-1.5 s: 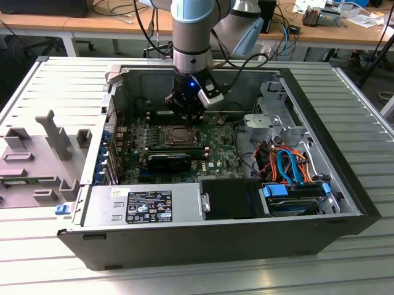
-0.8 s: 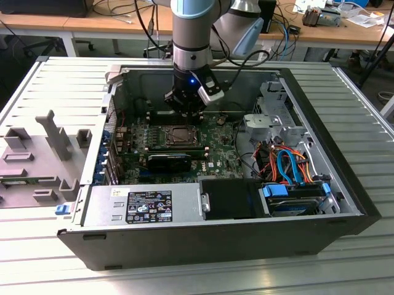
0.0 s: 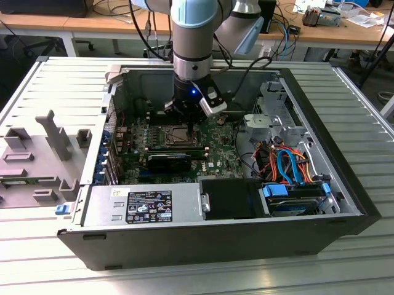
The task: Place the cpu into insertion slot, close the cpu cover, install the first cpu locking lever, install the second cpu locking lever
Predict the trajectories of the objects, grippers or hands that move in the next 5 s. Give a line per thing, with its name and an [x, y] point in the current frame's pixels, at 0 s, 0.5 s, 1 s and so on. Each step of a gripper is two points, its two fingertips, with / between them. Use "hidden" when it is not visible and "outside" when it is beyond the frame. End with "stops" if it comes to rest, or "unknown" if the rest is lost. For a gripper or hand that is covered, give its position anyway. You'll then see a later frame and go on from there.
gripper: [190, 131]/[190, 131] [190, 135]/[190, 135] [191, 130]/[191, 130] [191, 124]/[191, 124] [191, 122]/[191, 122] [191, 122]/[191, 122] [191, 122]/[191, 122] [191, 123]/[191, 123] [192, 126]/[192, 126] [193, 130]/[193, 130] [195, 133]/[195, 133]

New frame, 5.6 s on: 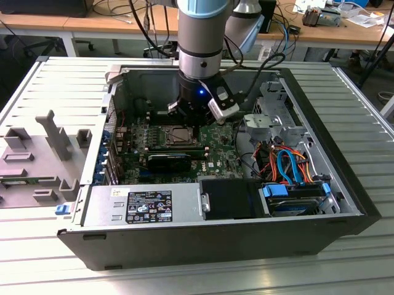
metal cpu locking lever: [178, 137] [178, 137] [178, 137] [178, 137] [177, 139] [176, 142] stops
gripper: [195, 136]/[195, 136] [196, 139]/[195, 139] [195, 142]/[195, 142] [195, 144]/[195, 144] [192, 145]/[192, 145] [186, 145]/[186, 145] [182, 144]/[181, 144] [179, 144]/[178, 144] [175, 146]/[175, 146] [173, 148]/[173, 148] [170, 147]/[169, 147]

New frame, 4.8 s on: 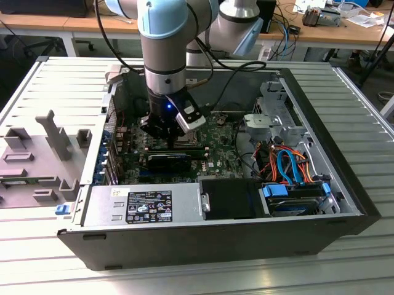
gripper: [171, 148]/[171, 148] [167, 147]/[166, 147] [164, 147]/[164, 147] [163, 147]/[162, 147] [162, 146]/[162, 146] [162, 145]/[161, 145] [161, 146]/[161, 146] [161, 146]/[161, 146] [161, 143]/[160, 143] [161, 138]/[160, 138] [162, 135]/[162, 135]

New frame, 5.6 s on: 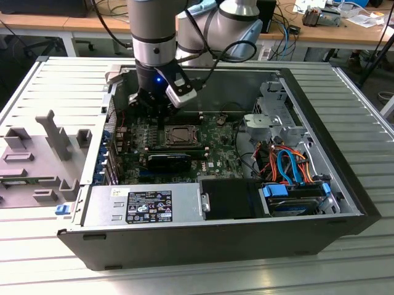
gripper: [162, 128]/[162, 129] [168, 128]/[168, 128] [179, 129]/[179, 129] [182, 133]/[181, 133] [182, 133]/[182, 133] [189, 133]/[189, 133] [189, 134]/[189, 134] [190, 136]/[189, 136] [191, 138]/[191, 138] [193, 141]/[193, 141] [194, 144]/[194, 144]

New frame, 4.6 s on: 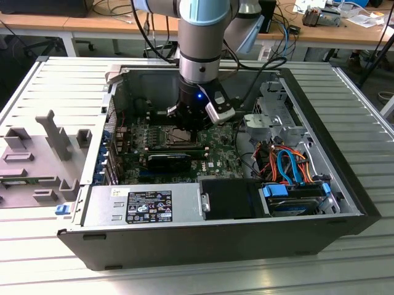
metal cpu locking lever: [178, 137] [177, 139] [177, 141] [176, 144] stops
gripper: [193, 141]/[193, 141] [194, 144]/[193, 144] [190, 144]/[189, 145] [175, 146]/[174, 146] [171, 146]/[171, 146] [167, 147]/[166, 147] [166, 147]/[166, 147] [164, 147]/[164, 147] stops

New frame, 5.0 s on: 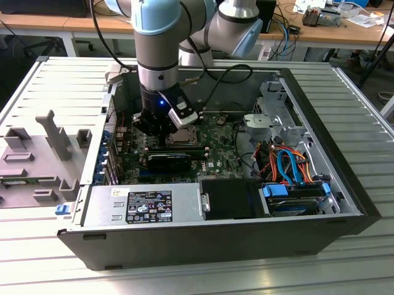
metal cpu locking lever: [176, 145] [176, 145] [177, 142] [178, 138] stops
gripper: [163, 145]/[163, 145] [163, 145]/[163, 145] [163, 145]/[163, 145] [163, 144]/[163, 144] [163, 142]/[163, 142] [164, 139]/[164, 139] [170, 139]/[169, 139] [177, 138]/[177, 138] [183, 137]/[183, 137] [188, 137]/[188, 137] [189, 136]/[189, 136]

